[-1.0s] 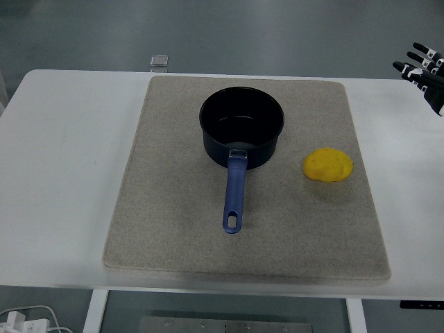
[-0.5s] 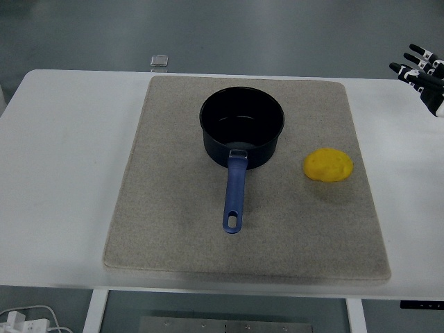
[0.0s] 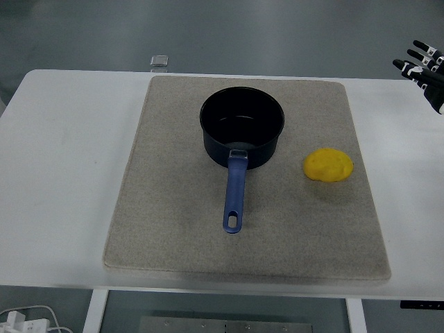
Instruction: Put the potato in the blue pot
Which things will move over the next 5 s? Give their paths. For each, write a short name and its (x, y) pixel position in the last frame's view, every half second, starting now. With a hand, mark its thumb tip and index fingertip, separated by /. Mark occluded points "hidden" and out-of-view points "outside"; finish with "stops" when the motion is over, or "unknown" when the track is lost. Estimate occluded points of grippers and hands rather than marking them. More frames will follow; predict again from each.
yellow potato: (327, 165) (327, 165) (327, 165) (327, 165) (327, 165) (327, 165) (327, 165) (327, 165) (326, 163) (332, 146) (348, 108)
five-fingered robot hand: (394, 62)/(414, 42) (392, 63)/(412, 43) (379, 102)/(384, 59) (364, 151)/(355, 99) (337, 181)/(323, 132) (333, 181)/(318, 135) (329, 183)/(314, 138) (324, 184)/(308, 143) (323, 182)/(307, 145) (327, 165)/(312, 131) (341, 128)/(328, 92)

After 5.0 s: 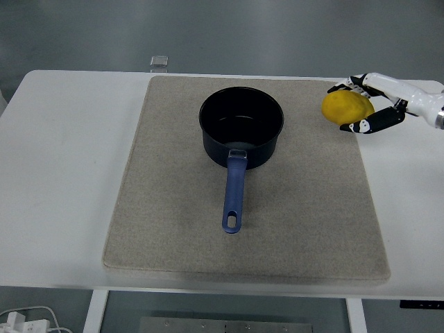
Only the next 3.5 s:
yellow potato: (348, 108) (360, 58) (258, 57) (239, 66) (234, 110) (236, 114) (235, 122) (234, 131)
five-fingered robot hand: (341, 128)/(328, 92) (352, 80)/(338, 40) (254, 80)/(233, 40) (236, 88)/(216, 50) (232, 128)/(218, 93) (234, 131)/(220, 97) (237, 129)/(223, 86) (248, 107)/(240, 59)

